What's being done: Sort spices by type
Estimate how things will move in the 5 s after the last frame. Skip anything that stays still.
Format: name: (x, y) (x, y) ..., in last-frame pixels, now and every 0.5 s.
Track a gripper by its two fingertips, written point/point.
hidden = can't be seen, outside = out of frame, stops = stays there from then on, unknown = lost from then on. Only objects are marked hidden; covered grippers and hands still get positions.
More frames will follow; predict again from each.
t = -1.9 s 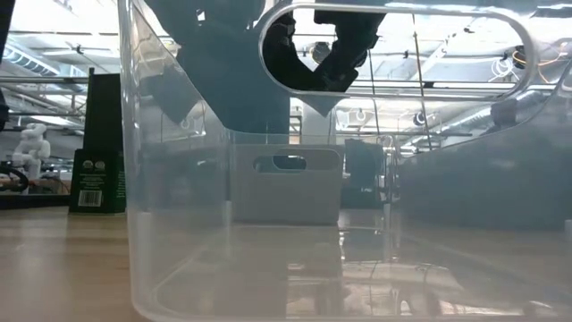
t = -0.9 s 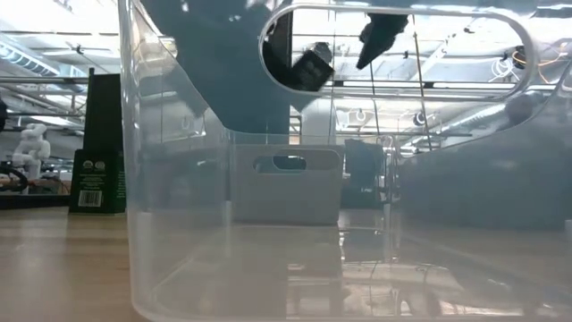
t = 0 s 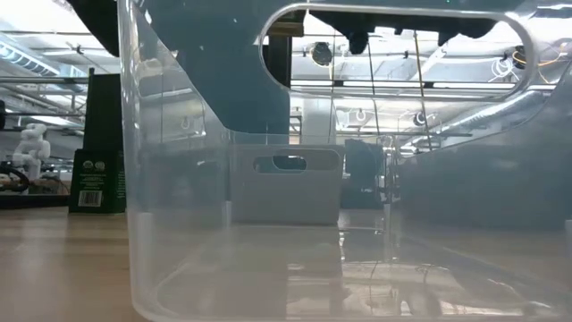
dark spice box with tan base: (284, 13) (289, 8) (290, 14) (290, 15) (302, 10) (302, 16) (304, 31) (307, 46) (311, 58) (316, 74) (317, 81)
robot's left gripper: (287, 15)/(286, 5) (290, 15)/(289, 5) (290, 22)/(290, 12) (291, 21)/(291, 11) (303, 15)/(304, 5) (304, 22)/(304, 9) (297, 52)/(298, 43) (283, 43)/(281, 30) (296, 60)/(296, 43) (309, 81)/(308, 67) (310, 82)/(310, 69)
robot's right gripper: outside/(309, 8) outside/(306, 4) outside/(305, 22) outside/(307, 14) outside/(306, 12) (306, 0)/(306, 7) (306, 23)/(306, 30) (307, 36)/(307, 42) (310, 48)/(310, 54) (313, 61)/(313, 67) (316, 69)/(315, 74)

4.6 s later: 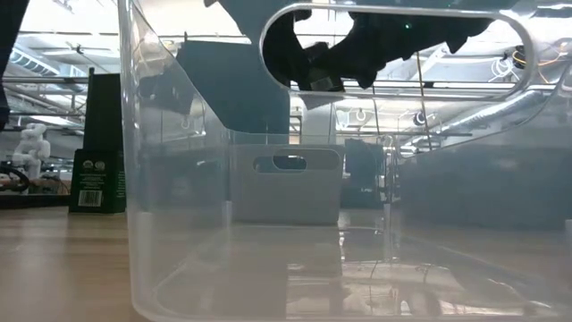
dark spice box with tan base: (317, 78) (317, 81) (317, 85) (299, 94) (275, 112) (279, 128) (277, 136) (274, 145) stops
robot's left gripper: (309, 84)/(309, 70) (310, 82)/(310, 69) (311, 80)/(310, 73) (295, 90)/(294, 86) (270, 114)/(266, 108) (276, 133)/(271, 129) (275, 162)/(270, 161) (272, 162)/(267, 163) (274, 162)/(268, 163) (270, 163)/(264, 163) (270, 163)/(263, 163)
robot's right gripper: (314, 65)/(314, 70) (316, 69)/(315, 74) (316, 70)/(316, 74) (327, 65)/(327, 73) (340, 73)/(340, 82) stops

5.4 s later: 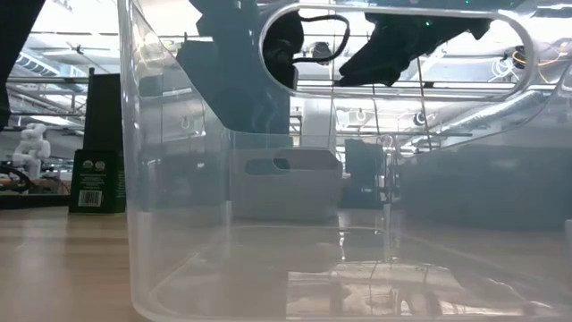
dark spice box with tan base: (272, 143) (266, 126) (263, 128) (249, 111) (236, 61) (207, 6) hidden hidden hidden hidden hidden
robot's left gripper: (263, 156)/(252, 158) (276, 142)/(265, 139) (270, 166)/(270, 166) (266, 174)/(266, 174) (260, 165)/(259, 165) (225, 29)/(225, 28) outside outside outside outside outside
robot's right gripper: (340, 72)/(340, 83) (340, 73)/(340, 83) (340, 73)/(340, 83) (341, 76)/(341, 85) (343, 78)/(343, 88) (344, 74)/(343, 86) (333, 1)/(326, 28) outside outside outside outside

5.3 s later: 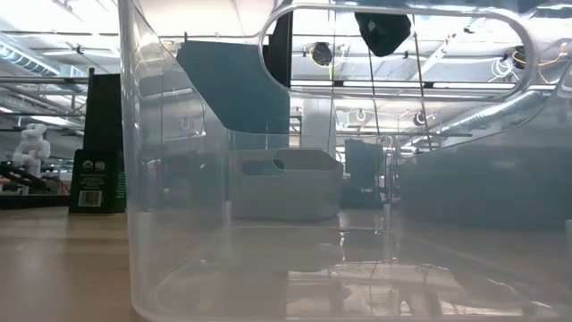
dark spice box with tan base: hidden hidden hidden hidden (174, 38) (222, 70) (250, 91) (261, 102) (264, 129) (265, 157) (267, 172)
robot's left gripper: outside outside outside outside (118, 6)/outside (230, 59)/(221, 58) (258, 82)/(247, 81) (271, 92)/(263, 89) (260, 127)/(250, 126) (263, 145)/(253, 146) (272, 150)/(261, 153)
robot's right gripper: outside outside outside outside outside outside/(342, 5) outside/(362, 14) (381, 1)/(364, 30) (376, 11)/(362, 36) (372, 15)/(359, 40) (368, 17)/(357, 41)

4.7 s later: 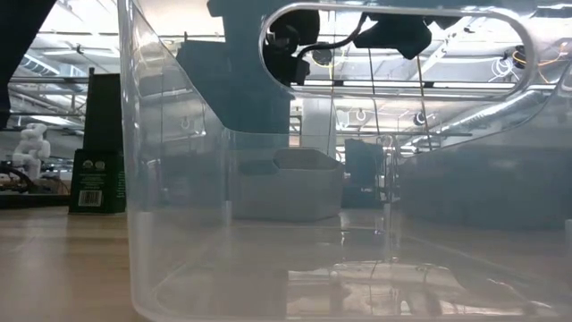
dark spice box with tan base: (265, 165) (267, 177) (269, 185) stops
robot's left gripper: (263, 150)/(252, 152) (271, 160)/(259, 163) (272, 166)/(261, 170) (274, 165)/(259, 171) (282, 149)/(264, 159) (270, 93)/(258, 97) (197, 49)/(195, 40) (137, 118)/(121, 108) (127, 152)/(104, 145) (133, 148)/(111, 140) (105, 171)/(79, 165)
robot's right gripper: (369, 18)/(357, 42) (368, 15)/(356, 40) (368, 16)/(357, 41) (369, 16)/(357, 41) (369, 19)/(357, 43) (365, 24)/(355, 46) (344, 47)/(341, 62) (354, 51)/(353, 68) (354, 75)/(353, 89) stops

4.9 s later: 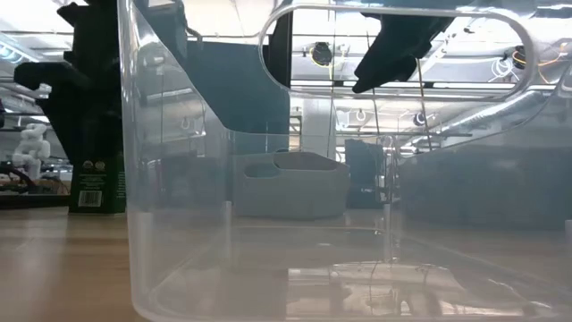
green spice box with barcode: (98, 182) (97, 182) (100, 177) (217, 70) (253, 115) (261, 140) (263, 146) (265, 153) (269, 158) (276, 163) (282, 169)
robot's left gripper: (103, 171)/(77, 165) (103, 170)/(82, 166) (105, 164)/(93, 161) (207, 58)/(201, 49) (253, 91)/(242, 92) (254, 129)/(242, 131) (251, 147)/(239, 150) (256, 145)/(238, 150) (266, 129)/(247, 139) (303, 122)/(296, 126) (307, 149)/(306, 149)
robot's right gripper: (356, 76)/(355, 90) (356, 76)/(355, 90) (360, 80)/(360, 94) (366, 73)/(363, 90) (373, 68)/(368, 86) stops

